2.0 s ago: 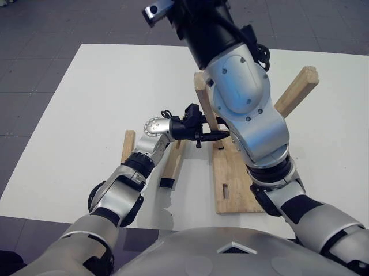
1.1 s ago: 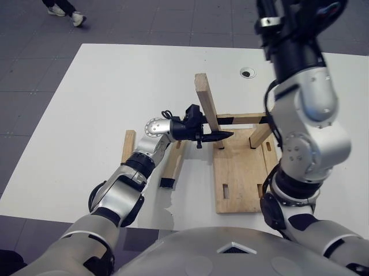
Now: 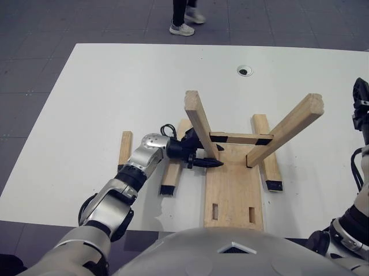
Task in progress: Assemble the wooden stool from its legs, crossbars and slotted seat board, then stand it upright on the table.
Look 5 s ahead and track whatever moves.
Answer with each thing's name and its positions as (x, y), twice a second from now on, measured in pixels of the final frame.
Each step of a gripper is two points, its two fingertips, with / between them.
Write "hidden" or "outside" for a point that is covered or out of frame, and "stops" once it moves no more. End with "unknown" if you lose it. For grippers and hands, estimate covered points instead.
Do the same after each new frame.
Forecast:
partly assembled wooden stool: (240, 163) (235, 160) (230, 157) (228, 155) (228, 155) (225, 155) stops
short wooden crossbar: (125, 152) (125, 152) (125, 152) (125, 152) (125, 152) (125, 152) (125, 152) (125, 152) (125, 152) (131, 151) (140, 157)
left gripper: (224, 150)/(224, 164) (194, 124)/(203, 143) (164, 98)/(183, 123) (138, 110)/(158, 133) (122, 124)/(142, 144) (120, 131)/(142, 150) (117, 138)/(142, 152) (109, 142)/(139, 149) (107, 149)/(141, 151) (118, 152)/(141, 153) (131, 159)/(143, 162)
right gripper: (359, 78)/(368, 83) (338, 92)/(349, 95) (318, 106)/(331, 106) (287, 139)/(299, 135) (259, 158)/(268, 151) (243, 158)/(253, 150) (240, 156)/(250, 149) (243, 156)/(253, 149) (245, 154)/(254, 147) (245, 151)/(255, 144) (241, 151)/(253, 143)

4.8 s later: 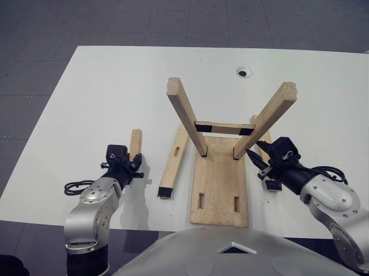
short wooden crossbar: (135, 150) (148, 167) (162, 184) (175, 161) (188, 158) (197, 161) (201, 164) (202, 160) (208, 148) (227, 143) (254, 143)
left gripper: (126, 154)/(140, 154) (139, 168)/(148, 175) (151, 182)/(155, 196) (164, 162)/(171, 176) (175, 159)/(183, 173) (184, 162)/(192, 177) (189, 166)/(197, 180) (189, 160)/(197, 175) (192, 157)/(202, 181) (188, 161)/(203, 197) (171, 153)/(191, 182)
right gripper: (245, 149)/(256, 142) (236, 155)/(249, 145) (227, 161)/(242, 147) (226, 159)/(241, 141) (208, 157)/(224, 146) (201, 148)/(214, 142) (202, 138)/(210, 137) (206, 132)/(213, 135) (218, 121)/(225, 125) (236, 116)/(243, 120) (257, 119)/(264, 121)

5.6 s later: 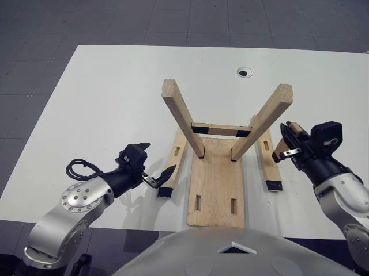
short wooden crossbar: (287, 143) (283, 134) (281, 128) (277, 132) (279, 134) (287, 124) (296, 122) (296, 125) (295, 127) (295, 129) (298, 130)
slotted wooden leg: (267, 152) (267, 152) (267, 152) (267, 153) (271, 153) (281, 144) (287, 141) (287, 143) (287, 146) (288, 148) (289, 149)
right gripper: (281, 123)/(289, 121) (280, 115)/(288, 114) (278, 111)/(288, 109) (273, 117)/(282, 114) (275, 118)/(283, 115) (284, 108)/(293, 105) (295, 102)/(303, 102) (295, 105)/(303, 105) (295, 108)/(303, 108) (295, 110)/(303, 110) (295, 111)/(307, 111)

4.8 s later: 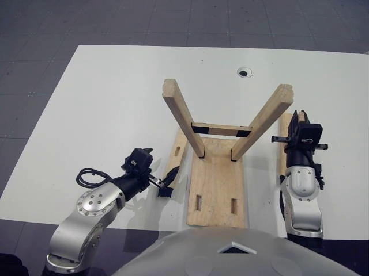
short wooden crossbar: (295, 130) (301, 130) (302, 130) (302, 130) (307, 133) (303, 133) (301, 133) (304, 131) (320, 129) stops
slotted wooden leg: (288, 148) (290, 150) (290, 150) (290, 150) (291, 151) (290, 150) (289, 150) (292, 148) (303, 147) stops
left gripper: (153, 149)/(179, 166) (153, 150)/(180, 166) (154, 151)/(180, 168) (154, 151)/(181, 167) (155, 150)/(182, 167) (155, 150)/(182, 166) (156, 149)/(183, 166) (158, 147)/(185, 164) (160, 141)/(184, 160) stops
right gripper: (296, 110)/(303, 110) (289, 112)/(314, 112) (325, 46)/(362, 46) (298, 81)/(334, 81) (341, 33)/(361, 36) (302, 127)/(328, 130) (273, 168)/(304, 170) (296, 144)/(315, 145) (346, 100)/(359, 102) (329, 106)/(355, 106) (304, 132)/(338, 133)

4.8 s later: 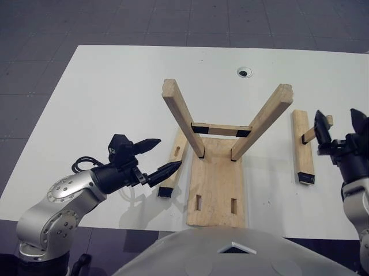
short wooden crossbar: (317, 129) (318, 129) (319, 129) (318, 129) (317, 129) (314, 129) (328, 107) (356, 78) (350, 91) (295, 140) (269, 149)
slotted wooden leg: (303, 147) (303, 147) (303, 147) (303, 147) (303, 147) (300, 146) (308, 123) (326, 83) (308, 79) (193, 126) (167, 144)
left gripper: (161, 140)/(182, 162) (164, 139)/(185, 162) (165, 139)/(188, 162) (166, 141)/(190, 164) (168, 143)/(192, 166) (170, 142)/(193, 167) (171, 143)/(194, 169) (172, 146)/(189, 172) (178, 147)/(184, 177) (202, 145)/(205, 194) (218, 145)/(218, 200)
right gripper: (318, 110)/(352, 109) (286, 154)/(321, 156) (277, 154)/(312, 155) (285, 154)/(319, 155) (289, 151)/(321, 152) (289, 153)/(311, 154) (300, 136)/(318, 137) (314, 115)/(336, 110) (300, 139)/(321, 119) (227, 183)/(239, 157) (211, 194)/(223, 167)

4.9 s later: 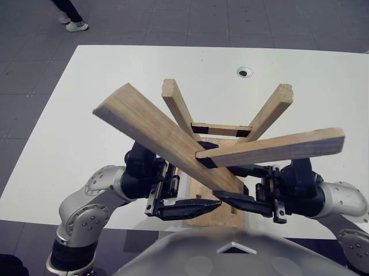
partly assembled wooden stool: (219, 156) (219, 156) (219, 156) (219, 156) (219, 156) (219, 156) (220, 156) (222, 156) (222, 149) (224, 136) (230, 131)
short wooden crossbar: (271, 148) (259, 154) (256, 164) (249, 172) (233, 172) (216, 172) (213, 175) (218, 180) (221, 177) (225, 166) (234, 166)
slotted wooden leg: (168, 143) (164, 150) (163, 157) (162, 164) (161, 165) (159, 167) (162, 170) (169, 173) (173, 170) (177, 161) (187, 162)
left gripper: (219, 146)/(221, 203) (212, 141)/(204, 189) (211, 150)/(205, 188) (208, 157)/(204, 186) (199, 158)/(197, 184) (191, 159)/(190, 182) (191, 162)/(190, 183) (196, 166)/(195, 187) (200, 163)/(199, 184) (204, 154)/(204, 175) (214, 155)/(214, 176)
right gripper: (212, 193)/(224, 166) (208, 197)/(218, 172) (206, 204)/(216, 177) (207, 210)/(217, 179) (217, 211)/(227, 175) (228, 212)/(238, 172) (231, 214)/(241, 170) (230, 215)/(239, 171) (228, 216)/(238, 171) (231, 211)/(241, 168) (239, 200)/(253, 161)

